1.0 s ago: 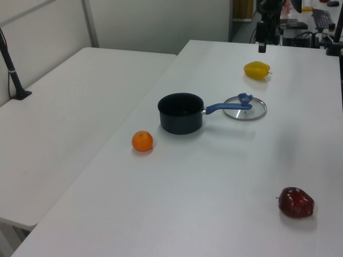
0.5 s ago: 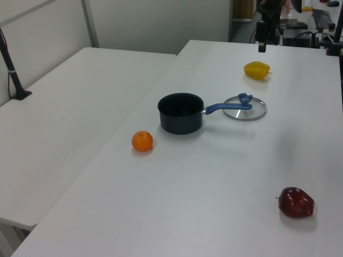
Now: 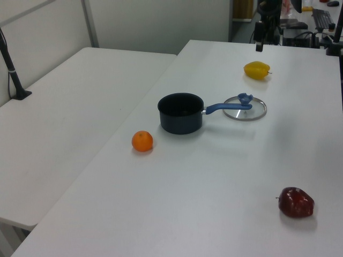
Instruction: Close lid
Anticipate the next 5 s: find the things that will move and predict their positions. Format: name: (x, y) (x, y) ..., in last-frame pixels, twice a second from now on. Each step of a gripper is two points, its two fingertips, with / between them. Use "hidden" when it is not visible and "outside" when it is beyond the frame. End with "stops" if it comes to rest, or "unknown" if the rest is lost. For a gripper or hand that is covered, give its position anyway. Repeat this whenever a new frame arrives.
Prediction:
glass lid with blue knob: (245, 107) (245, 107) (245, 107) (245, 107) (241, 102) (234, 79) (205, 74) (183, 89) (180, 98) (181, 101) (181, 103)
gripper: (268, 42)/(258, 52) (258, 76)/(249, 86) (252, 91)/(243, 101) (250, 97)/(244, 103) (248, 95)/(242, 102) (239, 67)/(233, 73) (211, 61)/(206, 68) (188, 76)/(184, 83) (185, 87)/(181, 94) (186, 88)/(181, 95) (186, 90)/(182, 97)

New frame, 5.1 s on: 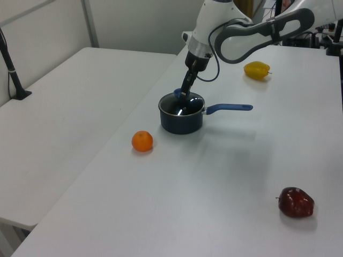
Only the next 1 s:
gripper: (186, 91)/(182, 98) (186, 87)/(180, 98) (211, 71)/(205, 84)

